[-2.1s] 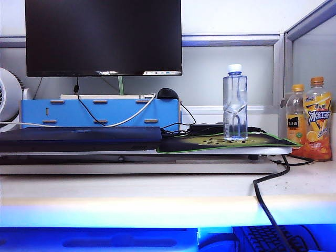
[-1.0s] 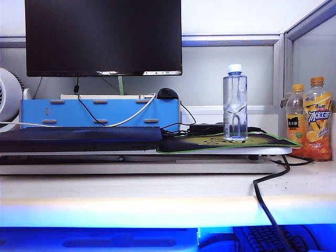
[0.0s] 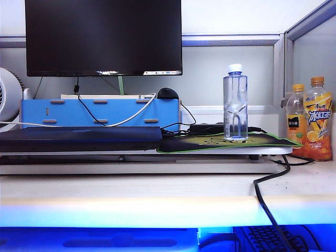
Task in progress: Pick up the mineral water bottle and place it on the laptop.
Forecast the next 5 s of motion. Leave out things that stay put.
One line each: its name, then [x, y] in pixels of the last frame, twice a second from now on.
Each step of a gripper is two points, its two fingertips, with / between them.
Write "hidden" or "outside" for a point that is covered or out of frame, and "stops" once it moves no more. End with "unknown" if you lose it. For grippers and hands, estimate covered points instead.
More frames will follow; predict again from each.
clear mineral water bottle with white cap: [235, 103] [235, 103] [235, 103] [235, 103] [235, 103] [235, 103] [235, 103] [235, 103] [235, 103] [235, 103] [221, 80]
robot's right gripper: outside outside [305, 25]/[306, 26] [289, 10]/[318, 34] [255, 62]/[292, 69] [228, 74]/[261, 72] [220, 83]/[250, 79] [217, 89]/[245, 85] [218, 102]/[247, 96] [226, 100]/[240, 97] [224, 91]/[238, 88]

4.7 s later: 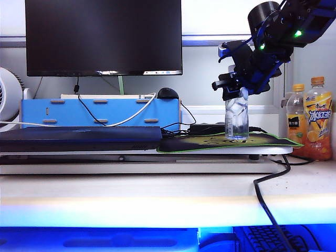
clear mineral water bottle with white cap: [236, 103] [211, 65] [174, 30] [139, 45] [110, 61] [109, 79] [114, 88] [115, 91] stops
robot's right gripper: [225, 100]/[240, 97] [218, 65]/[233, 63] [162, 19]/[177, 22] [120, 27]/[136, 32] [95, 52]/[111, 56] [97, 77]/[114, 78] [103, 82]/[120, 82] [100, 86]/[117, 86] [94, 81]/[126, 81] [101, 17]/[134, 22] outside

